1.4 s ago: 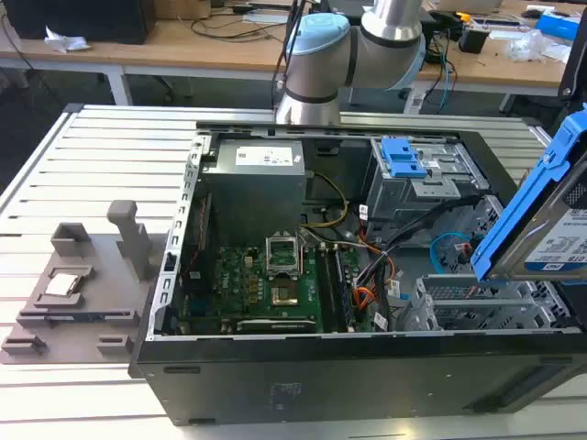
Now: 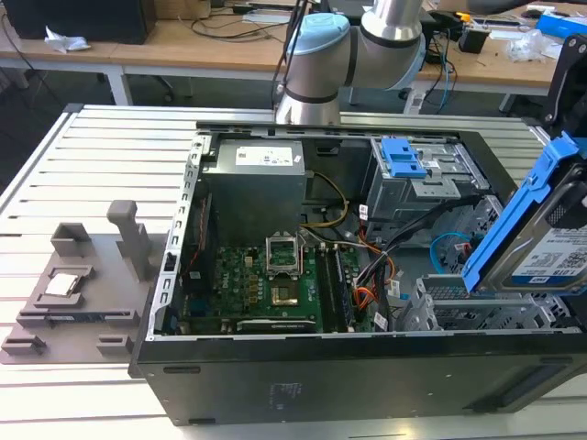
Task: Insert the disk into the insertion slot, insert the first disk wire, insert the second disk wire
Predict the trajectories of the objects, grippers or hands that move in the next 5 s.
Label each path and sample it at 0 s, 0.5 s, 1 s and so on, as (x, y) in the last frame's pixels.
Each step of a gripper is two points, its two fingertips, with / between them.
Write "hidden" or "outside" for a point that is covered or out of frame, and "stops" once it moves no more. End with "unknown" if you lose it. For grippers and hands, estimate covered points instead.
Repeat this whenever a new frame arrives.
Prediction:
hard disk in blue caddy: (569, 223) (565, 226) (561, 228) (557, 231) (553, 235) (548, 237) (542, 238) (533, 239) (523, 239) (514, 242) (507, 249)
gripper: (541, 192)/(561, 218) (534, 191)/(552, 216) (530, 195)/(548, 220) (526, 200)/(543, 226) (522, 205)/(539, 231) (520, 209)/(536, 234) (512, 211)/(528, 236) (497, 202)/(511, 225) (487, 206)/(500, 230) (483, 213)/(495, 236) (478, 221)/(490, 244)

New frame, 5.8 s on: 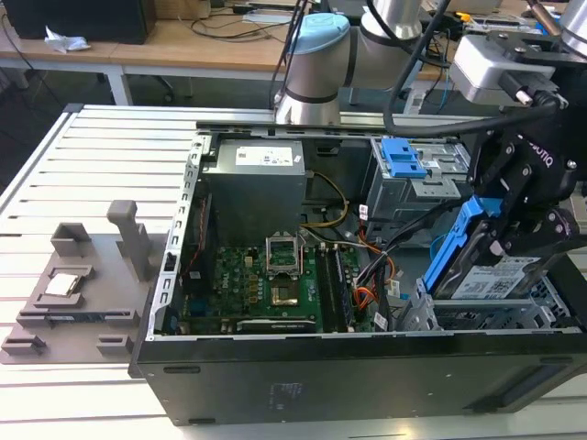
hard disk in blue caddy: (494, 264) (482, 280) (470, 296) (463, 306) stops
gripper: (470, 233)/(481, 256) (468, 237)/(478, 260) (467, 237)/(478, 260) (466, 234)/(480, 263) (469, 243)/(475, 255) (472, 249)/(473, 249) (480, 252)/(480, 252) (479, 255)/(479, 256) (476, 261)/(476, 261) (474, 265)/(475, 265) (481, 266)/(481, 266)

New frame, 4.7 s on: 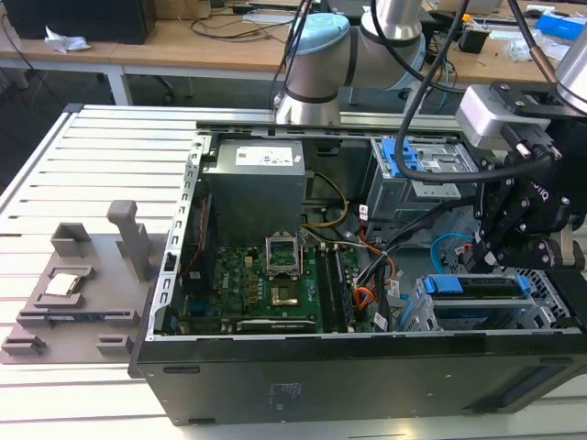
gripper: (476, 265)/(476, 266) (481, 266)/(482, 266) (482, 266)/(482, 266) (482, 266)/(482, 266) (481, 263)/(483, 269) (480, 256)/(488, 273) (485, 248)/(494, 265) (485, 248)/(494, 265) (489, 240)/(498, 256) (501, 232)/(510, 248) (496, 241)/(504, 256)

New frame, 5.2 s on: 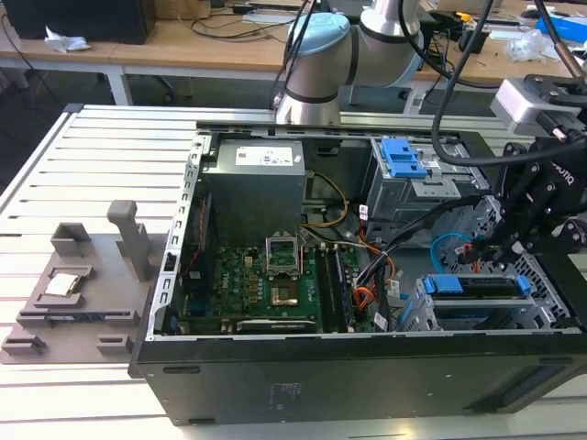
red and orange power wire: (472, 256) (472, 255) (474, 257) (478, 260) (478, 261) stops
gripper: (495, 242)/(503, 257) (496, 245)/(501, 254) (498, 249)/(501, 254) (505, 262)/(508, 267) (506, 265)/(509, 271) (505, 267)/(508, 272) (504, 270)/(507, 275) (503, 273)/(506, 278) (502, 274)/(505, 279) (505, 266)/(511, 277) (513, 252)/(518, 262)

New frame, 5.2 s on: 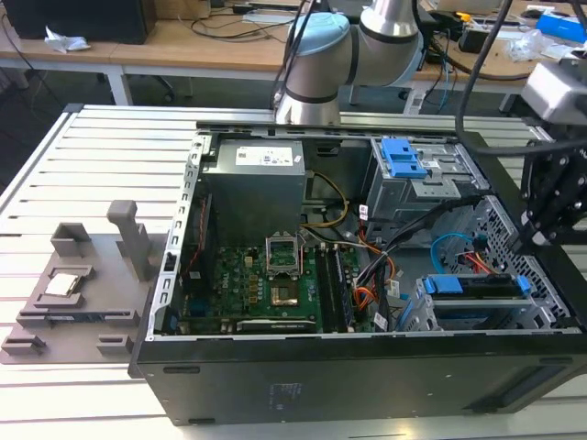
gripper: (520, 247)/(521, 248) (528, 236)/(528, 237) (528, 236)/(528, 237) (528, 236)/(529, 236) (524, 229)/(534, 244) (508, 229)/(521, 249) (493, 223)/(506, 243) (481, 226)/(494, 245) (475, 230)/(490, 249) (471, 235)/(486, 253) (472, 235)/(486, 253)

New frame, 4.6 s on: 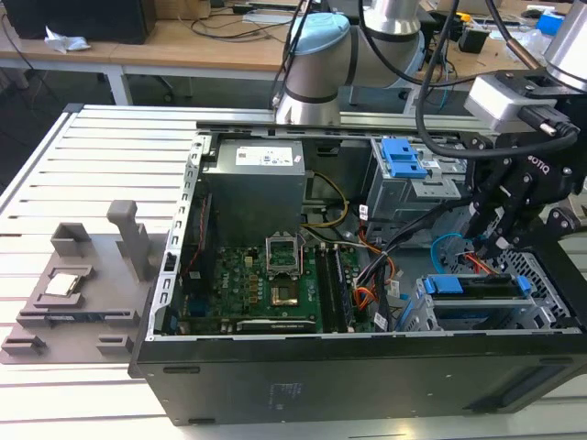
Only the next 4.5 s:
blue SATA data wire: (450, 249) (452, 252) (454, 255) stops
gripper: (471, 235)/(486, 253) (473, 238)/(484, 251) (478, 245)/(482, 250) (488, 269)/(492, 274) (485, 272)/(489, 277) (485, 269)/(488, 275) (483, 268)/(486, 273) (482, 267)/(485, 273) (481, 270)/(484, 275) (479, 272)/(482, 277)

